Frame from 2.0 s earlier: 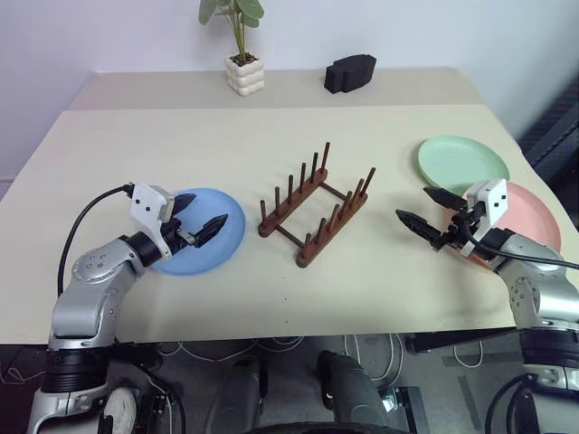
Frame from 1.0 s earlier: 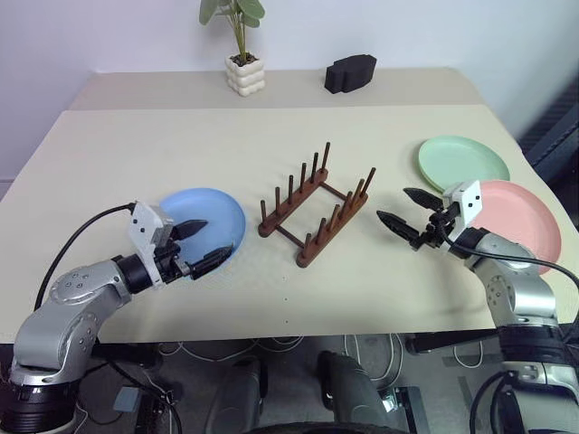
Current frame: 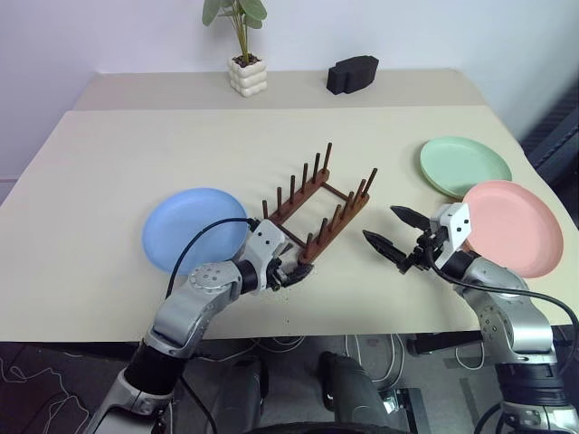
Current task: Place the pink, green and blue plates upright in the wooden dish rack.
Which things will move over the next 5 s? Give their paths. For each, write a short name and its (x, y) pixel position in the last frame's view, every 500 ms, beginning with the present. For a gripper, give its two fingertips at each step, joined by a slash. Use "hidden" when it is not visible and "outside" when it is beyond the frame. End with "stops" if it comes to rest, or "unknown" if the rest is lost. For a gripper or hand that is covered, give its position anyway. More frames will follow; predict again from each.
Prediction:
wooden dish rack: (316, 211) (332, 206) (364, 229) (364, 229) (364, 229) (363, 227) (360, 216) (358, 209) stops
pink plate: (514, 230) (514, 230) (514, 230) (514, 230) (514, 230) (514, 230) (514, 230) (514, 230) (516, 231) (518, 232) (522, 213)
left gripper: (295, 246)/(314, 266) (303, 248)/(310, 255) (315, 252)/(319, 268) (305, 238)/(315, 269) (317, 265)/(322, 280) (325, 271)/(327, 276) (318, 251)/(321, 256) (312, 241)/(314, 245) (323, 251)/(324, 254) (333, 260)/(334, 264) (340, 263)/(341, 267)
right gripper: (363, 231)/(390, 207) (372, 248)/(399, 225) (371, 283)/(395, 257) (381, 288)/(404, 263) (395, 283)/(405, 272) (405, 273)/(407, 270) (403, 253)/(406, 250) (400, 249)/(404, 246) (424, 252)/(432, 246) (447, 254)/(460, 247) (473, 236)/(478, 232)

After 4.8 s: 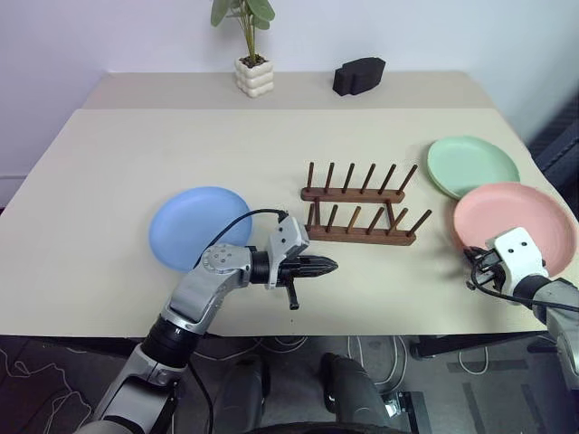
pink plate: (515, 230) (533, 187) (487, 160) (441, 132) (433, 147) (428, 169) (425, 182) (423, 181) stops
green plate: (473, 168) (464, 169) (465, 170) (467, 170) (467, 170) (467, 170) (467, 170) (464, 169) (464, 165) (484, 160) (540, 134)
left gripper: (337, 263)/(338, 267) (345, 264)/(346, 268) (345, 262)/(346, 266) (345, 260)/(346, 264) (346, 239)/(347, 242) (345, 236)/(346, 239) (345, 234)/(346, 237) (346, 234)/(347, 237) (343, 234)/(344, 237) stops
right gripper: (463, 250)/(468, 247) (489, 215)/(493, 211) (472, 175)/(477, 171) (456, 136)/(461, 132) (449, 143)/(454, 140) (450, 149)/(457, 147) (474, 153)/(491, 151) (487, 179)/(518, 173) (455, 212)/(477, 199) (462, 198)/(472, 191) (511, 172)/(517, 167)

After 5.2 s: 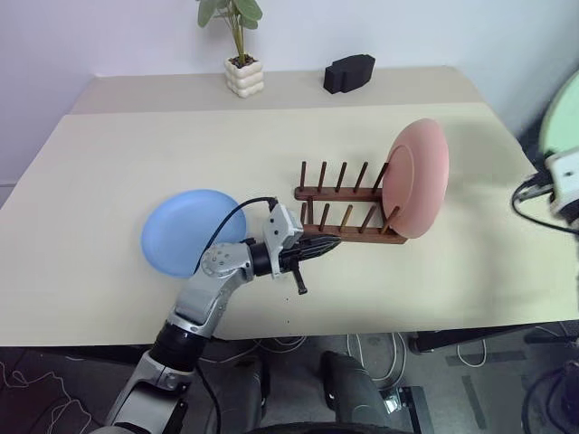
pink plate: (419, 179) (419, 179) (423, 181) (427, 182) (437, 183) (444, 185) stops
green plate: (572, 118) (494, 14) (399, 98) (385, 129) (385, 149) (381, 167) (377, 178) stops
blue plate: (197, 231) (197, 231) (197, 231) (197, 231) (197, 231) (197, 231) (197, 231) (197, 231) (197, 231) (198, 224) (206, 188)
left gripper: (341, 237)/(342, 241) (324, 213)/(325, 217) (314, 213)/(315, 216) (314, 214)/(314, 218) (314, 215)/(315, 218) (314, 215)/(315, 219) (300, 207)/(305, 213) (223, 168)/(251, 182) (155, 173)/(192, 191) (144, 197)/(169, 219) (160, 174)/(163, 179)
right gripper: (543, 158)/(548, 153) (480, 31)/(488, 26) (400, 129)/(407, 126) (387, 157)/(394, 154) (389, 164)/(398, 157) (388, 166)/(401, 155) (378, 170)/(394, 149) (331, 187)/(349, 144) (297, 208)/(312, 155) (288, 213)/(302, 160) (285, 209)/(299, 156)

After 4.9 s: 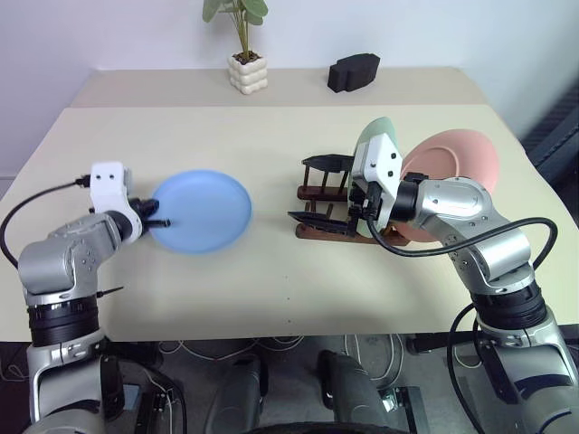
green plate: (373, 177) (391, 185) stops
blue plate: (200, 212) (232, 93) (263, 88) (269, 92) (273, 97) (295, 98) (321, 98) (324, 113) (316, 129) (319, 150) (320, 175)
left gripper: (157, 201)/(159, 205) (175, 65)/(179, 72) (205, 54)/(209, 60) (213, 55)/(218, 61) (133, 13)/(170, 18) (158, 77)/(196, 92) (213, 171)/(244, 198) (231, 189)/(259, 218) (236, 198)/(262, 227) stops
right gripper: (288, 213)/(301, 161) (275, 191)/(289, 137) (270, 184)/(278, 139) (273, 170)/(273, 156) (274, 164)/(273, 158) (290, 141)/(292, 137) (309, 113)/(315, 111) (313, 118)/(319, 116) (306, 130)/(312, 129) (307, 140)/(319, 141) (311, 143)/(343, 151)

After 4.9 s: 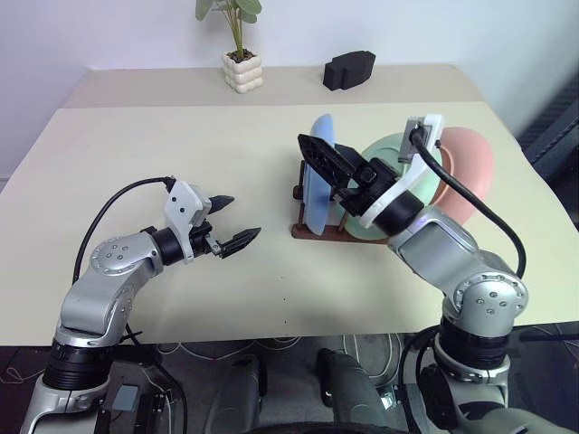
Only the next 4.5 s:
pink plate: (442, 184) (446, 186) (450, 187) (451, 187) (451, 187) (451, 187) (446, 186) (434, 184) (427, 183) (427, 183)
green plate: (391, 185) (394, 186) (397, 187) (397, 186) (386, 181) (378, 178) stops
left gripper: (235, 199)/(261, 228) (255, 210)/(278, 242) (275, 220)/(294, 256) (276, 228)/(295, 263) (274, 229)/(294, 264) (281, 225)/(301, 261) (289, 224)/(308, 262) (290, 226)/(309, 263) (263, 216)/(285, 248) (233, 203)/(257, 230)
right gripper: (299, 135)/(334, 144) (361, 177)/(381, 180) (423, 219)/(428, 216) (427, 227)/(428, 223) (408, 214)/(410, 210) (465, 165)/(467, 160) (495, 166)/(497, 161) (486, 195)/(488, 190) (485, 218)/(488, 214) (479, 242)/(481, 239)

